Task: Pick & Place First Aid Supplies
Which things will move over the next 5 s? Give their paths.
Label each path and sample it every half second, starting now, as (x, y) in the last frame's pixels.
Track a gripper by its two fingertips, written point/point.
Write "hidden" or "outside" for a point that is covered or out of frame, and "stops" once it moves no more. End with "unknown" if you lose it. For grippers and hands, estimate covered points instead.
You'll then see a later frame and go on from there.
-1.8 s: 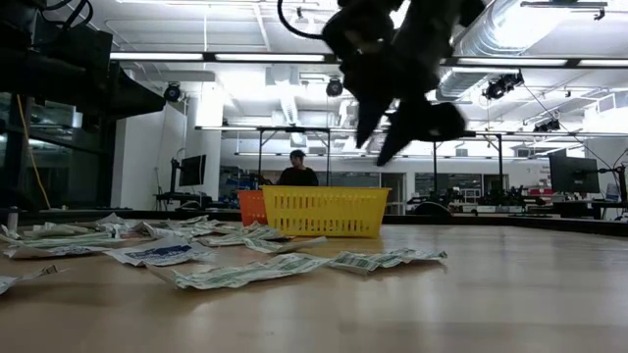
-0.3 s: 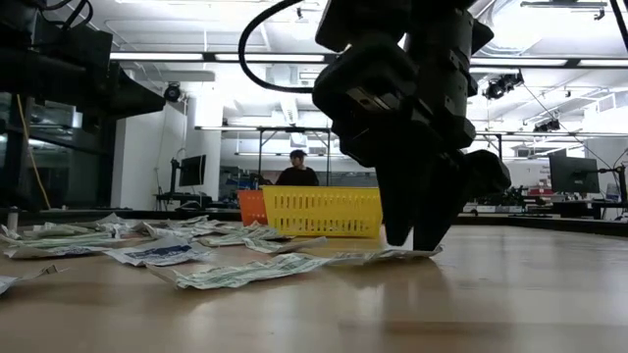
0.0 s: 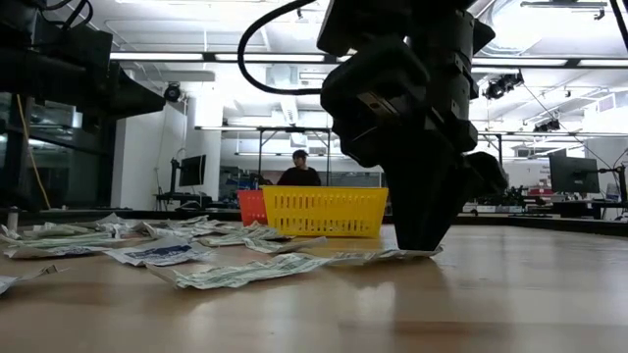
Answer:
green-printed bandage packet: (384, 257) (389, 255) (393, 251) (362, 207) (303, 138) (279, 136) (274, 168) (284, 184) hidden hidden hidden
robot's right gripper: (442, 301)/(452, 302) (445, 302)/(450, 302) (445, 289)/(445, 289) (405, 201)/(405, 201) (312, 116)/(312, 116) (303, 127)/(303, 127) (284, 155)/(284, 155) (291, 175)/(293, 175) (284, 169)/(296, 170) (275, 145)/(280, 156) (348, 161)/(327, 166)

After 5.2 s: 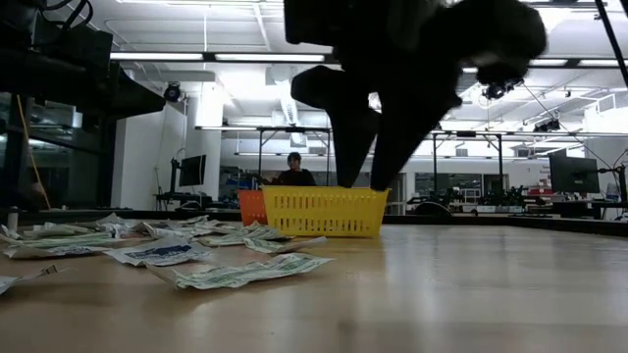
beige-backed bandage packet: (285, 245) (285, 245) (285, 245) (284, 245) (288, 242) (282, 138) (280, 128) (284, 165) (286, 188) hidden hidden
robot's right gripper: (376, 189)/(347, 187) (358, 238)/(333, 218) (333, 255)/(312, 230) (312, 262)/(297, 242) (310, 258)/(309, 258) (298, 102)/(298, 102) (284, 112)/(284, 112) (286, 156)/(286, 156) (287, 167)/(288, 161) (275, 162)/(282, 158) (251, 147)/(261, 154)

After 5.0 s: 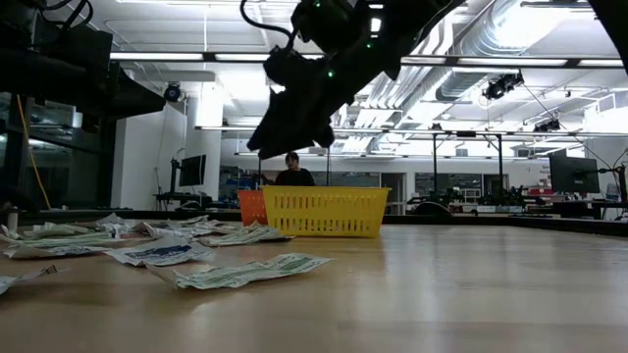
green-printed bandage packet: (241, 273) (241, 273) (241, 273) (241, 273) (234, 273) (229, 274) (227, 275) (238, 272) (234, 117) (262, 85) (295, 130)
robot's right gripper: (251, 147)/(261, 154) (241, 106)/(252, 136) (308, 116)/(322, 159) (325, 218)/(361, 249) (277, 252)/(322, 283) (285, 286)/(328, 312) (311, 303)/(323, 309) (297, 258)/(297, 258) (271, 87)/(271, 87) (277, 62)/(277, 62) (309, 115)/(309, 115)

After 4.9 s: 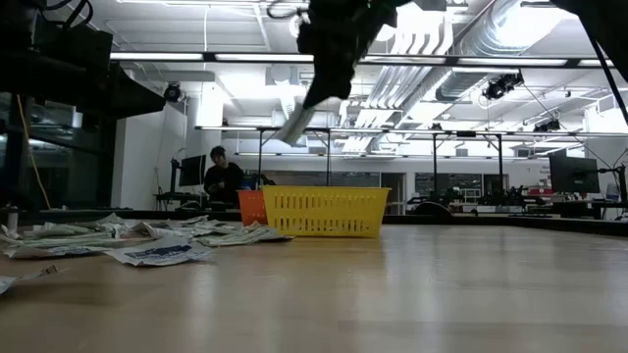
green-printed bandage packet: (296, 123) (289, 159) (282, 181) hidden hidden hidden hidden hidden hidden hidden hidden
robot's right gripper: (304, 105)/(304, 105) (298, 140)/(298, 140) (295, 162)/(295, 162) (291, 150)/(299, 159) (350, 95)/(353, 105) (442, 97)/(437, 108) (482, 100)/(473, 113) (498, 106)/(486, 117) (506, 109)/(493, 120) stops

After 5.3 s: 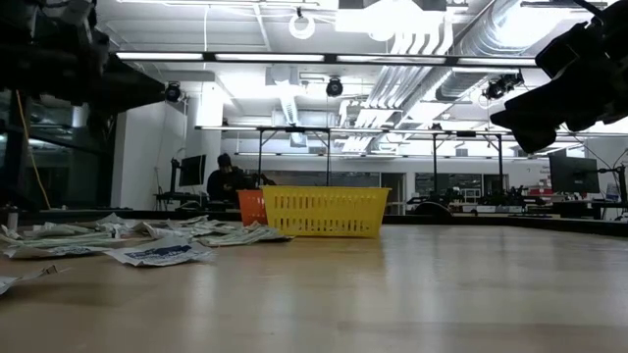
small white wipe packet: (114, 221) (114, 221) (114, 221) (114, 221) (114, 221) (114, 223) (114, 224) (114, 224) (116, 214) (119, 198) (122, 182)
robot's left gripper: (166, 96)/(166, 88) (163, 97)/(167, 93) (136, 138)/(141, 138) (122, 178)/(137, 182) (103, 197)/(126, 207) (95, 204)/(115, 218) (100, 204)/(117, 218) (103, 213)/(113, 222) (104, 217)/(104, 218) (103, 201)/(103, 201) (129, 178)/(129, 178)

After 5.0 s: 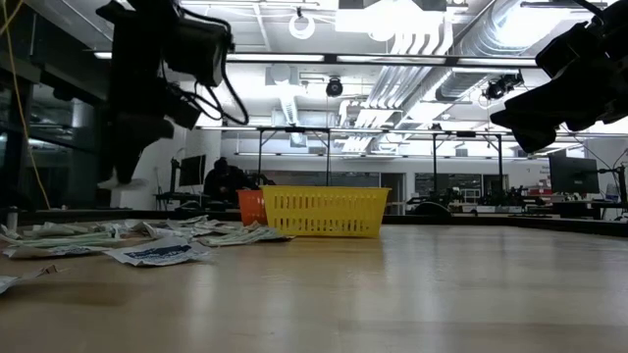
small white wipe packet: (122, 182) (203, 159) (270, 151) (321, 159) hidden hidden hidden hidden hidden hidden hidden
robot's left gripper: (129, 178)/(129, 178) (197, 156)/(197, 156) (274, 145)/(274, 145) (323, 156)/(323, 156) (338, 177)/(338, 177) (336, 181)/(336, 181) (336, 178)/(334, 184) (287, 156)/(288, 158) (220, 164)/(220, 163) (181, 187)/(189, 182) (156, 213)/(170, 208)

